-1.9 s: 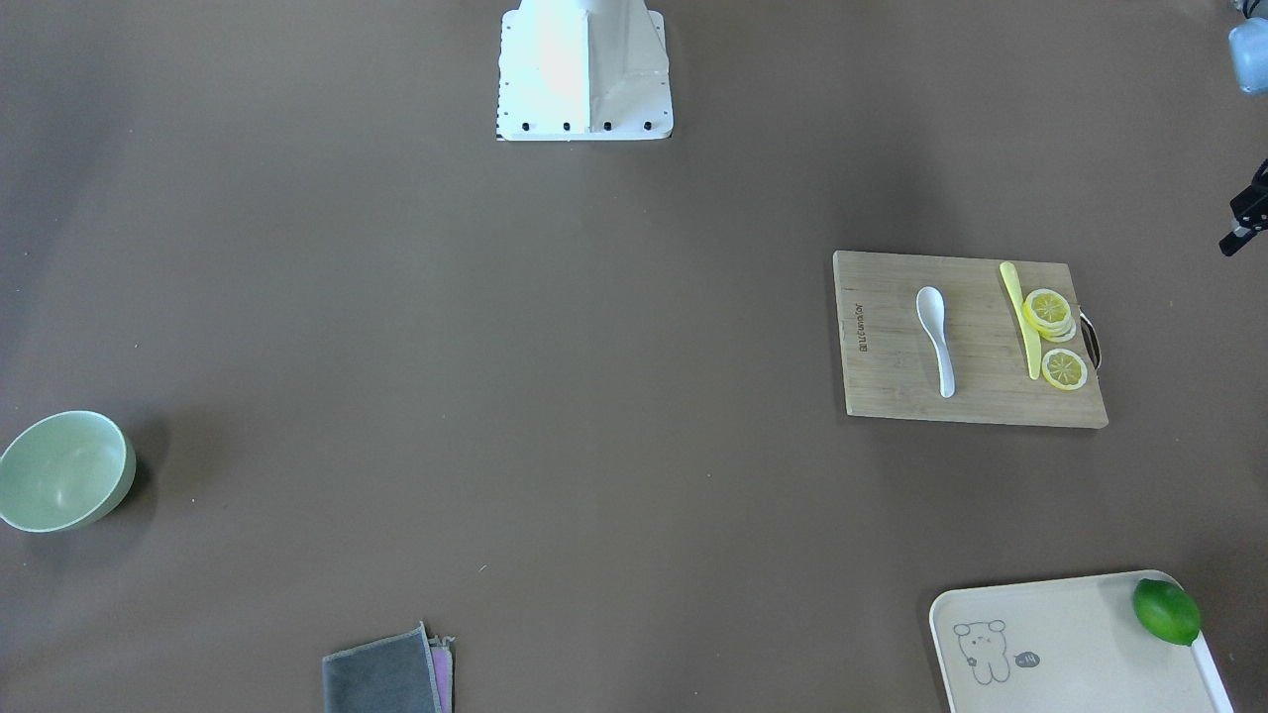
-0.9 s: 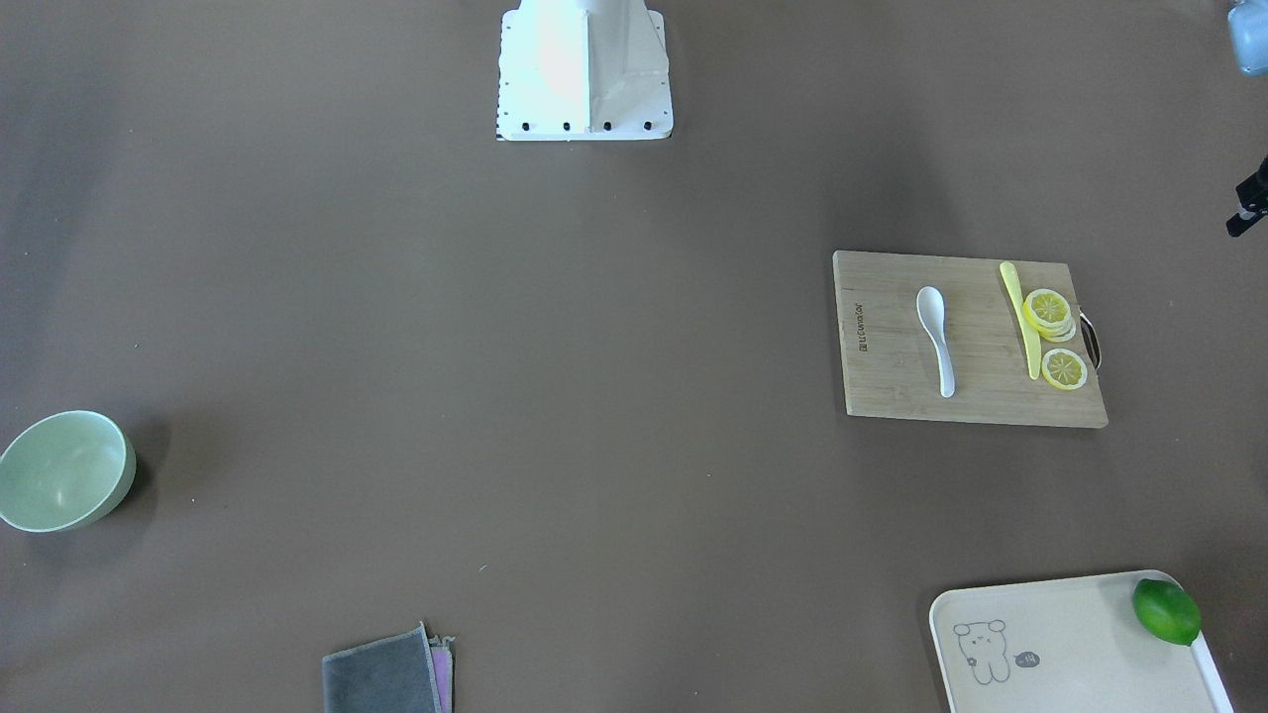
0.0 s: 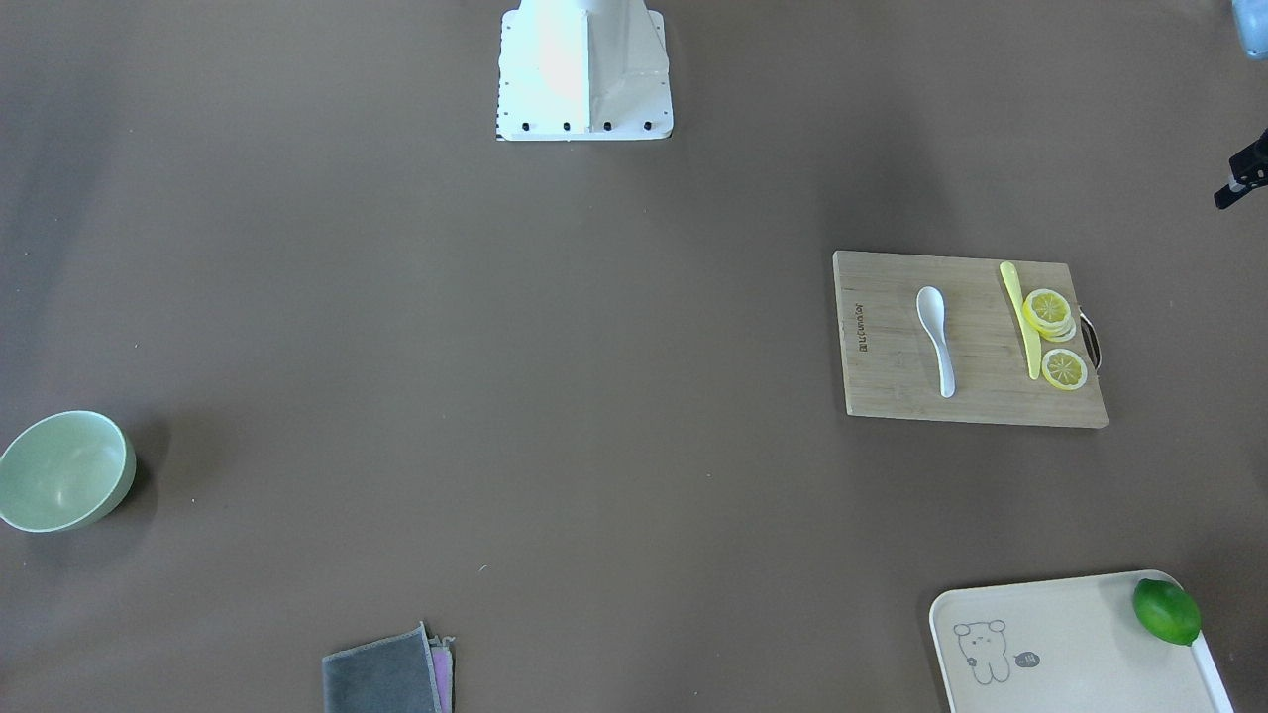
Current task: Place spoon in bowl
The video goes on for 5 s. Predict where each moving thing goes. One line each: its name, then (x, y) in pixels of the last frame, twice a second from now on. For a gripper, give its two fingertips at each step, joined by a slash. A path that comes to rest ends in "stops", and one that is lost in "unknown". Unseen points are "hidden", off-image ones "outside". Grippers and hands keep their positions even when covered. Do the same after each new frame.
pale green bowl: (65, 471) (65, 471) (65, 471) (65, 471) (65, 471) (65, 471) (70, 473) (169, 436) (342, 362) (516, 288) (564, 275)
robot's left gripper: outside/(1221, 205) outside/(1219, 200) outside/(1217, 200) outside/(1214, 198) outside/(1213, 196) outside/(1215, 197) outside/(1216, 198) outside/(1215, 198) (1254, 243)/(1184, 225) (1097, 273)/(1033, 263) (998, 307)/(942, 303)
robot's right gripper: outside outside outside outside (13, 420)/outside (51, 445)/outside (56, 449)/(20, 445) (80, 450)/(77, 449) (312, 350)/(310, 349) (491, 274)/(488, 273) (531, 267)/(528, 266)

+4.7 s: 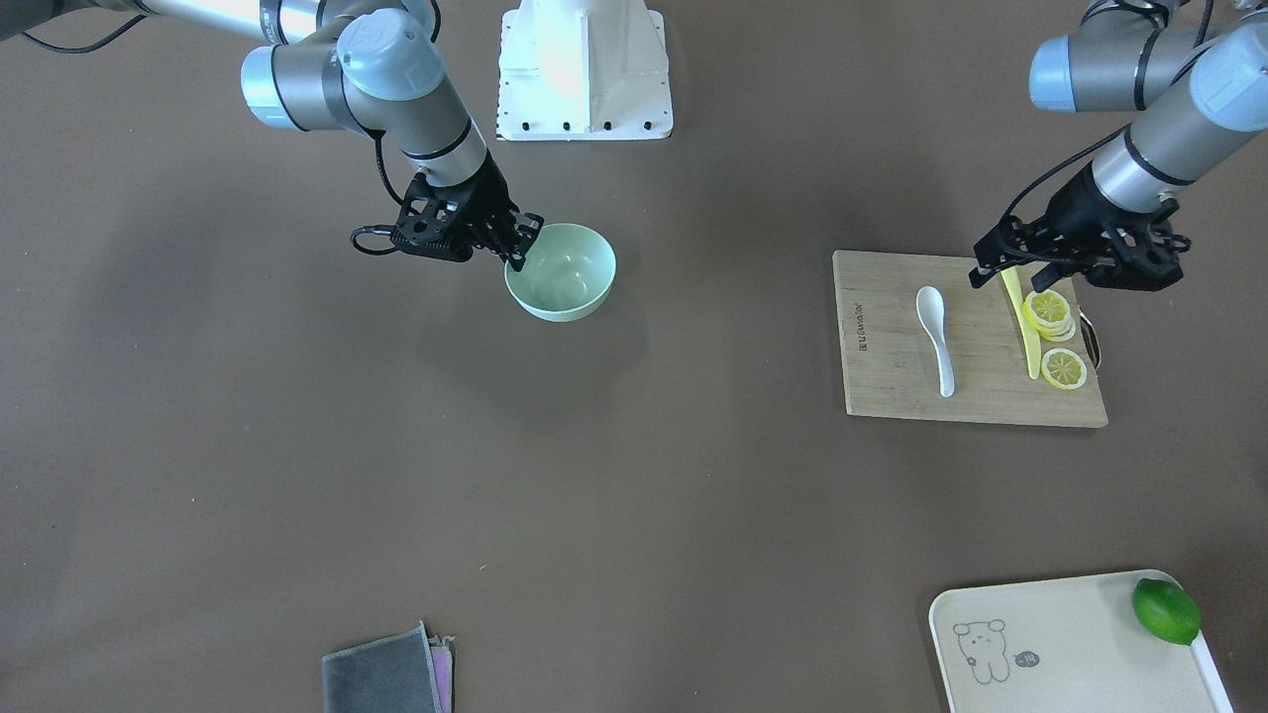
white spoon: (937, 335) (937, 335) (937, 335) (923, 332) (906, 329) (755, 297) (606, 268) (577, 309) stops
robot's left gripper: (1039, 286)/(979, 281) (981, 328)/(928, 325) (964, 359)/(916, 357) (951, 359)/(925, 358) (921, 354)/(910, 353) (756, 314)/(745, 313) (618, 288)/(605, 287) (675, 289)/(606, 278) (932, 274)/(854, 258) (1193, 237)/(1113, 212) (1262, 232)/(1187, 207)
robot's right gripper: (518, 266)/(516, 266) (543, 265)/(526, 263) (541, 265)/(481, 256) (515, 279)/(454, 267) (487, 292)/(425, 279) (340, 333)/(274, 321) (179, 337)/(108, 330) (119, 333)/(46, 327) outside outside outside

